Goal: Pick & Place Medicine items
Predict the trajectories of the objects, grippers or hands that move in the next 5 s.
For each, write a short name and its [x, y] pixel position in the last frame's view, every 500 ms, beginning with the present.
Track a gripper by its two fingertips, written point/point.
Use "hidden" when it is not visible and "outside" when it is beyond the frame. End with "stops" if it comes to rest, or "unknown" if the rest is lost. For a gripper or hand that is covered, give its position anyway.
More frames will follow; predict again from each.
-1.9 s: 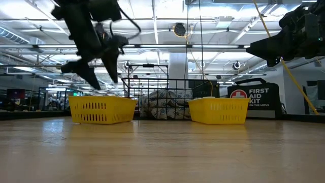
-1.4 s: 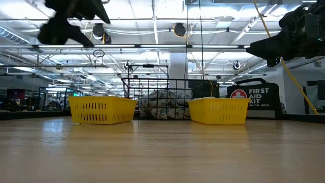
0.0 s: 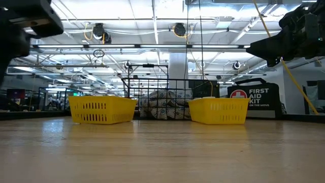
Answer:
brown bandage roll: hidden hidden hidden hidden hidden hidden hidden [44, 96] [95, 62] [108, 64] [105, 84]
robot's left gripper: outside outside/[7, 110] outside/[23, 93] outside outside outside outside/[2, 130] [50, 113]/[69, 108] [107, 62]/[118, 54] [113, 72]/[122, 68] [106, 92]/[116, 90]

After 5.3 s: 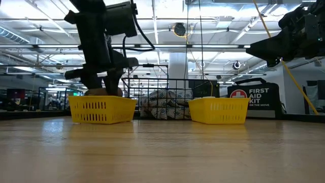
robot's left gripper: [105, 102]/[115, 101] [109, 104]/[119, 103] [107, 105]/[121, 103] [106, 101]/[125, 96] [114, 67]/[128, 55] [103, 15]/outside [80, 0]/outside outside [76, 10]/outside [84, 31]/[81, 14] [87, 45]/[84, 29]

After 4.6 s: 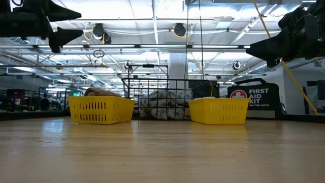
robot's left gripper: [85, 33]/[82, 16] [87, 47]/[85, 31] [87, 55]/[84, 43] [87, 60]/[83, 50] [87, 58]/[84, 47] stops

